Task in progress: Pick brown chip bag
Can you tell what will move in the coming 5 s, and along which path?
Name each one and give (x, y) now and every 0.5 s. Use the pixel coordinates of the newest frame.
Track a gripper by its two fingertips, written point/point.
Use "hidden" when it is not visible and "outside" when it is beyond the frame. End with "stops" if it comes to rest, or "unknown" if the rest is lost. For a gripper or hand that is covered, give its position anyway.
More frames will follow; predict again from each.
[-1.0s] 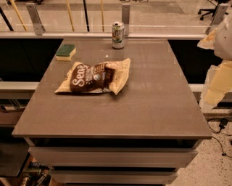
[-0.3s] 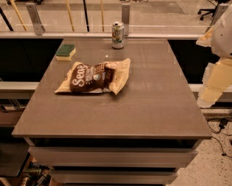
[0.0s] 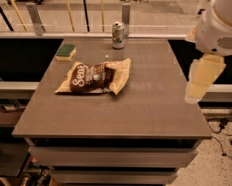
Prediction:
robot gripper with yellow fingers: (191, 102)/(186, 39) (172, 96)/(172, 36) (154, 91)/(158, 35) (140, 88)/(145, 37) (129, 90)/(134, 43) (119, 91)/(125, 48) (112, 90)/(118, 50) (106, 91)/(112, 52) (101, 94)/(106, 56) (99, 99)/(104, 61) (100, 96)/(104, 66)

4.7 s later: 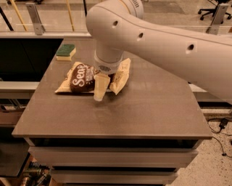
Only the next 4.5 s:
brown chip bag: (96, 77) (96, 78) (96, 77) (95, 77) (97, 76) (100, 71) (104, 60) (107, 48) (108, 40) (104, 31)
robot gripper with yellow fingers: (98, 100)/(103, 63) (100, 94)/(104, 68) (102, 88)/(104, 73) (103, 84)/(104, 76) (105, 82)/(106, 76) (110, 74)/(111, 69) (115, 63)/(116, 58) (119, 52)/(120, 47) (120, 45)/(121, 40) (118, 38)/(119, 33)

